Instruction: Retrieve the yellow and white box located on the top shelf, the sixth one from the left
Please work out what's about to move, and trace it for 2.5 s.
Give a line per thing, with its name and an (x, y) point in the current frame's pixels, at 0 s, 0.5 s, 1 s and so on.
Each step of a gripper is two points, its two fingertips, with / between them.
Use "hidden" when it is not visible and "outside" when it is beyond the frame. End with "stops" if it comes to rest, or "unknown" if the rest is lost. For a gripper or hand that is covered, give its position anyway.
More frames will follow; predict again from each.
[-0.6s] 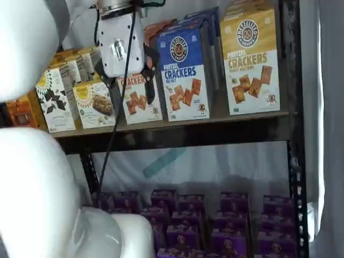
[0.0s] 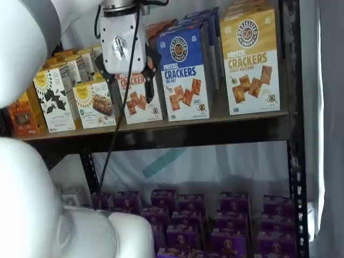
gripper: (117, 100)/(148, 100) (129, 102)/(160, 99) (147, 109)/(177, 102) (163, 106)/(194, 99) (177, 94)/(208, 87) (189, 84)/(221, 76)

